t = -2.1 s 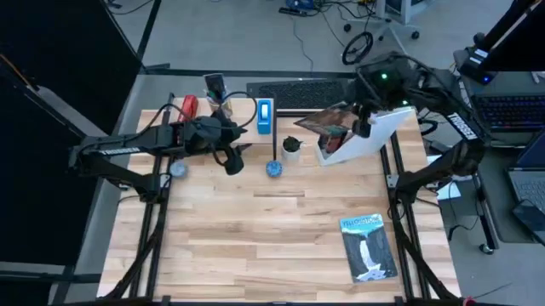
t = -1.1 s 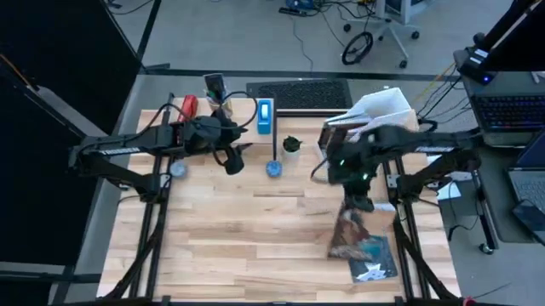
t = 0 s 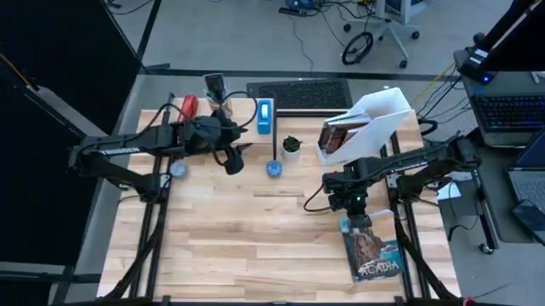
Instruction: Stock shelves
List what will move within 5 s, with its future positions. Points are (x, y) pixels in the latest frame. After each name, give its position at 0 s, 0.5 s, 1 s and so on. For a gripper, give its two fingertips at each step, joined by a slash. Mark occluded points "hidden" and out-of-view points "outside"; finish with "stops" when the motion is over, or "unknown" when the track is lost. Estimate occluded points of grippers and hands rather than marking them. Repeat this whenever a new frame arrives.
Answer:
right gripper: (355, 229)/(353, 227) (354, 226)/(350, 229) (347, 212)/(343, 215) (339, 178)/(334, 178) (343, 144)/(338, 139) (348, 136)/(342, 128) (348, 139)/(342, 130) (348, 139)/(342, 130) (348, 139)/(342, 130) (345, 139)/(339, 130) (343, 136)/(340, 131)

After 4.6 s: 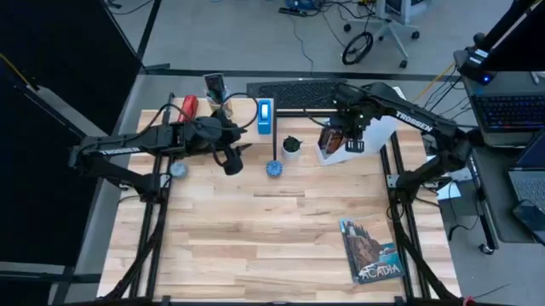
plain tan notebook: (344, 138) (344, 137) (339, 148) (332, 161) (346, 205) (371, 241) (380, 248) (379, 247) (376, 246) stops
right gripper: (344, 139)/(339, 130) (343, 135)/(340, 131) (340, 140)/(338, 136) (336, 146)/(334, 143) (340, 186)/(337, 184) (354, 225)/(350, 223) (360, 232)/(356, 230) (357, 226)/(353, 225) (353, 217)/(348, 218) (348, 206)/(343, 207) (345, 183)/(339, 179)

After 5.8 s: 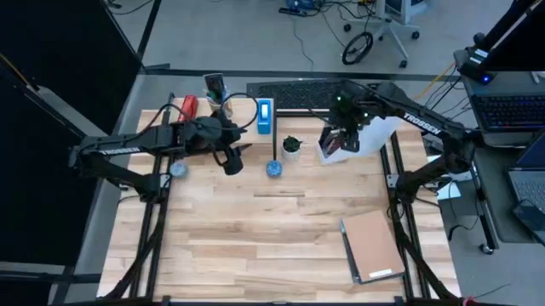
Acadia notebook: (343, 139) (343, 138) (343, 137) (343, 128) (341, 111) (332, 124) (346, 189) (368, 240) (377, 245) stops
right gripper: (340, 147)/(332, 134) (339, 144)/(334, 135) (338, 141)/(335, 135) (340, 130)/(338, 126) (344, 109)/(342, 104) (342, 116)/(340, 112) (345, 175)/(343, 171) (355, 222)/(352, 219) (362, 230)/(359, 227) (364, 230)/(360, 228) (362, 225)/(358, 225)

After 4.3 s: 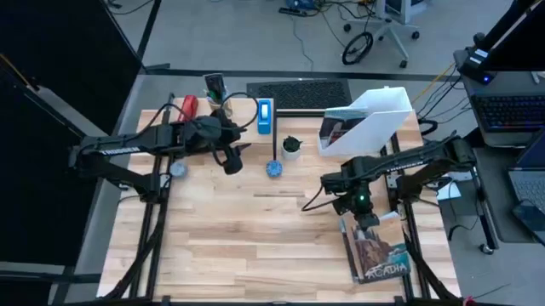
Yellowstone notebook: (341, 126) (341, 126) (341, 126) (341, 126) hidden hidden (341, 126) (341, 126) (342, 125) (341, 116) (328, 114)
right gripper: (364, 231)/(361, 229) (363, 227)/(359, 226) (361, 223)/(356, 224) (353, 204)/(348, 205) (336, 164)/(330, 160) (338, 143)/(332, 137) (345, 127)/(339, 118) (341, 126)/(338, 120) (339, 123)/(337, 119) (339, 114)/(337, 110) (332, 111)/(329, 107)

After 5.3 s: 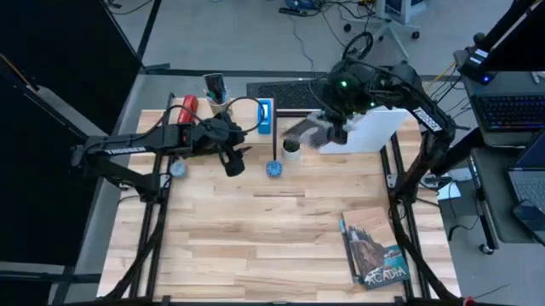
Yellowstone notebook: (319, 130) (318, 196) (354, 224) (378, 243) (381, 249) stops
right gripper: (328, 122)/(325, 118) (322, 173)/(318, 171) (344, 206)/(341, 203) (361, 221)/(358, 218) (363, 221)/(359, 222) (356, 203)/(351, 203) (346, 176)/(341, 171) (336, 148)/(331, 139) (335, 141)/(330, 130) (336, 138)/(332, 128) (335, 133)/(333, 129)

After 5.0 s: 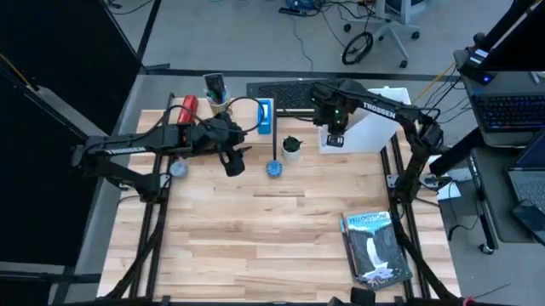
red canyon notebook: (346, 135) (340, 124) (334, 101) (328, 76) (321, 51) (315, 63) (313, 69) (313, 73) (313, 79) (317, 94) (324, 112)
left gripper: (253, 147)/(248, 133) (253, 147)/(248, 133) (262, 139)/(257, 124) (274, 128)/(269, 114) (285, 118)/(280, 103) (290, 105)/(278, 87) (294, 104)/(278, 84) (294, 100)/(280, 86) (297, 103)/(289, 95) (299, 113)/(295, 109) (299, 127)/(296, 122)
right gripper: (335, 133)/(333, 129) (330, 121)/(328, 116) (337, 97)/(336, 92) (348, 70)/(348, 65) (359, 43)/(360, 39) (355, 49)/(356, 44) (352, 53)/(353, 47) (347, 56)/(349, 50) (343, 62)/(346, 53) (341, 71)/(345, 57) (342, 80)/(347, 62)

